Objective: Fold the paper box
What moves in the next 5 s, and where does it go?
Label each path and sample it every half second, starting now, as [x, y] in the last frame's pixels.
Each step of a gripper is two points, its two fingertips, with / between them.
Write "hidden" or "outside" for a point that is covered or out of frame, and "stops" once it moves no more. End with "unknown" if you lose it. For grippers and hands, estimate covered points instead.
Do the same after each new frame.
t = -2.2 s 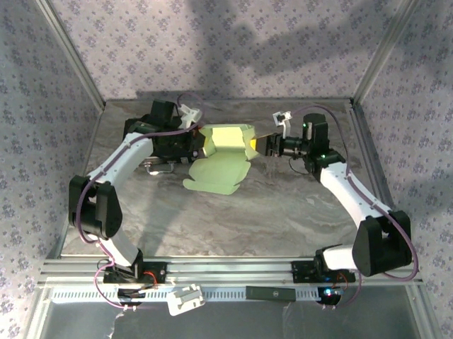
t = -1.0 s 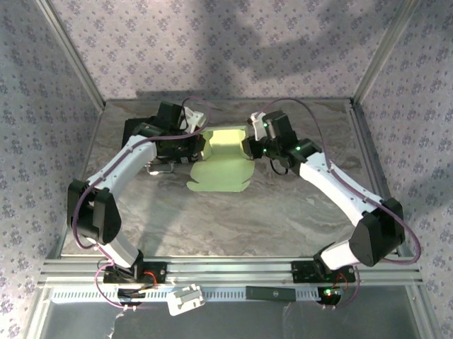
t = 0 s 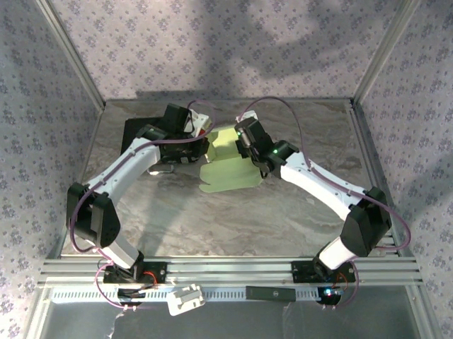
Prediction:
robot's right gripper: [245, 139]/[252, 137] [251, 134]/[251, 134] [251, 134]/[252, 134] [252, 130]/[256, 129] [252, 129]/[258, 128] [253, 129]/[254, 129] [244, 143]/[258, 139] [245, 148]/[258, 143] [250, 148]/[257, 145] [252, 150]/[257, 148] [252, 148]/[253, 148]

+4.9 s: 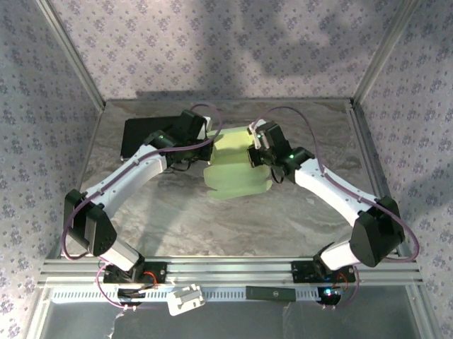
robot's right gripper: [253, 149]/[254, 148] [254, 147]/[255, 147] [255, 143]/[257, 143] [256, 141]/[256, 141] [249, 140]/[259, 136] [253, 137]/[258, 135] [256, 134]/[257, 134] [249, 137]/[260, 134] [255, 141]/[270, 140] [252, 138]/[262, 137] [257, 134]/[258, 134]

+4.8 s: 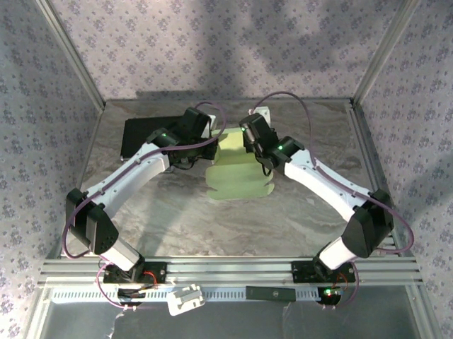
robot's left gripper: [212, 148]/[212, 148] [213, 148]/[213, 148] [212, 149]/[213, 149] [213, 148]/[213, 149] [213, 148]/[213, 148] [212, 149]/[212, 149] [212, 149]/[213, 149] [207, 148]/[217, 149] [203, 140]/[213, 143] [210, 143]/[213, 144] [209, 145]/[214, 147]
robot's right gripper: [256, 134]/[260, 134] [258, 132]/[259, 132] [245, 136]/[261, 133] [253, 139]/[266, 138] [254, 142]/[260, 141] [258, 141]/[259, 141] [258, 142]/[259, 142] [258, 144]/[260, 144] [258, 146]/[260, 146] stops

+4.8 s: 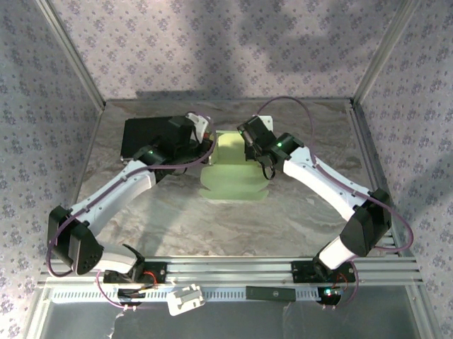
robot's left gripper: [212, 144]/[212, 144] [209, 143]/[213, 145] [211, 140]/[211, 141] [208, 139]/[212, 140] [209, 138]/[210, 138] [206, 138]/[208, 139] [199, 139]/[217, 143] [198, 154]/[209, 157] [207, 156]/[207, 156] [207, 148]/[208, 149] [206, 146]/[207, 146]

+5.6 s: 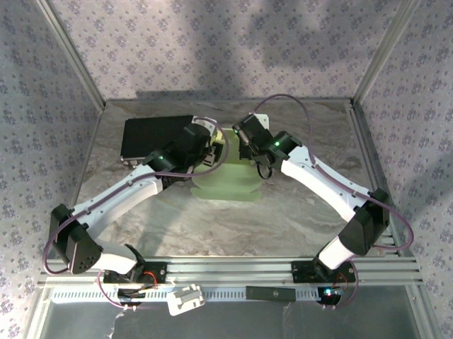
robot's left gripper: [202, 140]/[217, 145] [202, 145]/[212, 149] [205, 146]/[205, 146] [207, 152]/[210, 153] [207, 152]/[208, 152] [205, 156]/[217, 161] [197, 153]/[209, 157] [197, 141]/[209, 144] [204, 140]/[205, 141] [204, 139]/[205, 139] [202, 140]/[218, 146]

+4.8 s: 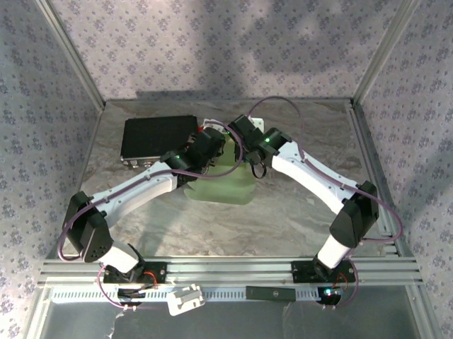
light green paper box: [223, 167] [224, 166] [232, 165] [235, 165] [236, 165] [236, 168] [224, 177] [215, 186] [219, 188] stops
robot's left gripper: [199, 138]/[213, 143] [200, 147]/[219, 151] [173, 171]/[185, 165] [207, 186]/[219, 178] [212, 179]/[215, 177] [209, 175]/[209, 175] [209, 159]/[209, 159] [217, 168]/[217, 168] [229, 159]/[231, 168] [188, 166]/[202, 171] [185, 201]/[195, 200]
robot's right gripper: [248, 151]/[249, 151] [249, 151]/[250, 151] [261, 160]/[262, 161] [264, 166]/[265, 166] [265, 170]/[266, 171] [263, 168]/[270, 174] [270, 156]/[282, 166] [276, 168]/[287, 174] [270, 169]/[282, 174] [257, 177]/[269, 179] [255, 178]/[267, 179]

